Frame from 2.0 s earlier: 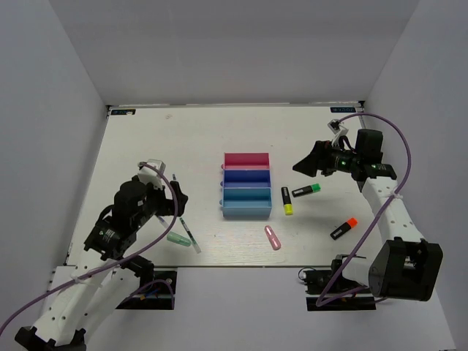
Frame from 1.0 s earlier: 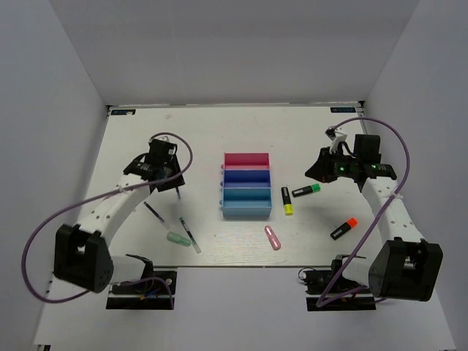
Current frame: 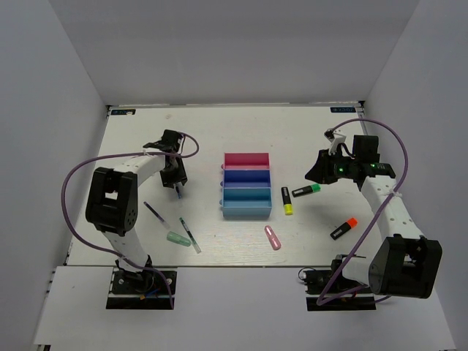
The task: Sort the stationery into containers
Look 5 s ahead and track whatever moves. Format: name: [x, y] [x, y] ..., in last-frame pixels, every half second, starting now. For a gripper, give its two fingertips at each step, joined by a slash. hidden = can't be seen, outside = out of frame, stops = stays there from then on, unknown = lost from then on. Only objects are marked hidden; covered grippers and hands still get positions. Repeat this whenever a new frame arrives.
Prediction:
blue pen: [177, 188] [177, 188] [180, 179] [215, 153] [229, 149] [246, 151] [247, 155] [247, 160] [247, 165] stops
robot's left gripper: [173, 186]/[182, 184] [176, 189]/[177, 189] [178, 187]/[178, 187] [215, 151]/[215, 151] [232, 147]/[232, 147] [250, 151]/[250, 151] [250, 149]/[251, 151] [248, 147]/[253, 161] [203, 138]/[208, 139] [147, 216]/[155, 207] [155, 217]/[162, 209]

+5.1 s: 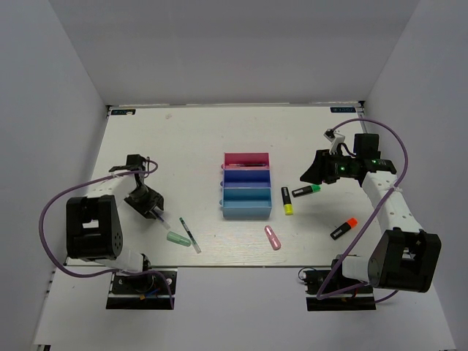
purple pen: [156, 215] [159, 213] [173, 196] [222, 154] [244, 156] [246, 166] [246, 166] hidden [246, 166] stops
robot's left gripper: [155, 217]/[161, 210] [157, 217]/[158, 216] [170, 185]/[171, 185] [231, 154]/[232, 155] [249, 157]/[249, 159] [245, 146]/[252, 161] [203, 155]/[217, 161] [129, 216]/[149, 207] [120, 232]/[138, 220] [123, 235]/[141, 223] [124, 235]/[141, 224]
robot's right gripper: [301, 178]/[308, 176] [301, 178]/[308, 176] [299, 178]/[309, 175] [302, 177]/[304, 176] [298, 179]/[303, 175] [299, 179]/[306, 174] [280, 183]/[280, 182] [197, 204]/[202, 195] [186, 225]/[192, 218] [185, 226]/[190, 219] [181, 231]/[186, 225]

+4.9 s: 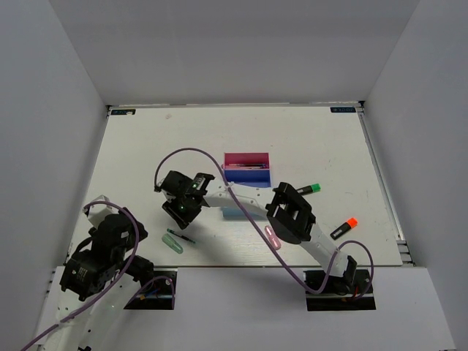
green pen: [186, 237] [186, 237] [186, 237] [186, 237] [187, 236] [192, 229] [199, 203] hidden hidden [246, 160] [248, 166]
robot's left gripper: [124, 235]/[141, 224] [123, 236]/[141, 225] [123, 236]/[140, 225] [124, 236]/[141, 225] [125, 236]/[141, 225] [126, 236]/[142, 225] [128, 236]/[144, 226] [136, 236]/[152, 227] [141, 234]/[156, 225] [143, 236]/[158, 227] [145, 238]/[161, 228]
robot's right gripper: [182, 228]/[187, 222] [183, 243]/[188, 236] [184, 241]/[188, 232] [185, 237]/[186, 235] [186, 237]/[186, 237] [193, 229]/[193, 229] [195, 204]/[195, 204] [232, 158]/[232, 158] [245, 151]/[245, 151] [242, 160]/[242, 160] [244, 163]/[243, 155]

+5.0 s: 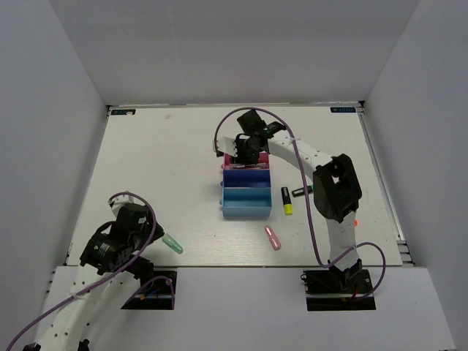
translucent green eraser case: [173, 243] [173, 243] [173, 243] [173, 243] [178, 238] [213, 191] [234, 181] [244, 186] stops
robot's left gripper: [145, 238]/[161, 228] [152, 247]/[163, 240] [166, 250]/[178, 241] [171, 248]/[182, 239] [177, 245]/[181, 241] [209, 193]/[215, 193] [238, 178]/[240, 182] [238, 170]/[240, 175] [238, 169]/[243, 178] [205, 187]/[223, 201] [179, 206]/[201, 216]
robot's right gripper: [244, 163]/[243, 155] [249, 143]/[253, 139] [264, 181]/[271, 176] [268, 181]/[275, 176] [269, 181]/[283, 174] [278, 181]/[279, 181] [281, 185]/[283, 182] [284, 188]/[289, 179] [287, 188]/[291, 180] [278, 233]/[281, 227] [271, 244]/[280, 231]

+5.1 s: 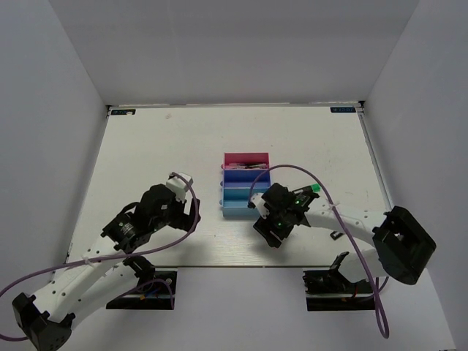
translucent pink eraser case: [273, 238] [273, 238] [269, 240] [265, 241] hidden hidden [246, 182] stops
robot's left gripper: [178, 207]/[199, 217] [176, 209]/[197, 218] [174, 208]/[196, 217] [175, 209]/[197, 218] [175, 210]/[197, 219] [175, 211]/[196, 220] [177, 214]/[198, 222] [189, 218]/[194, 220] [190, 211]/[204, 219] [187, 218]/[201, 229] [183, 219]/[198, 228]
robot's right gripper: [270, 244]/[280, 230] [269, 241]/[274, 232] [265, 244]/[267, 239] [259, 238]/[260, 233] [244, 192]/[245, 186] [246, 172]/[247, 167] [245, 179]/[246, 167] [259, 164]/[259, 164] [310, 194]/[322, 179] [327, 207]/[334, 191] [316, 190]/[318, 172]

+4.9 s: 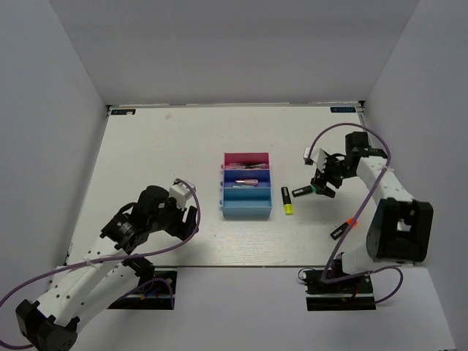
green-capped black highlighter: [306, 190] [306, 190] [306, 190] [306, 187] [307, 189] [283, 187] [258, 187] [254, 205] stops
robot's right gripper: [316, 192]/[321, 173] [314, 187]/[311, 169] [310, 199]/[303, 182] [307, 192]/[304, 185] [310, 197]/[308, 193] [284, 192]/[283, 186] [259, 189]/[257, 184] [255, 196]/[251, 186] [281, 177]/[281, 176] [278, 195]/[289, 191] [280, 199]/[291, 196]

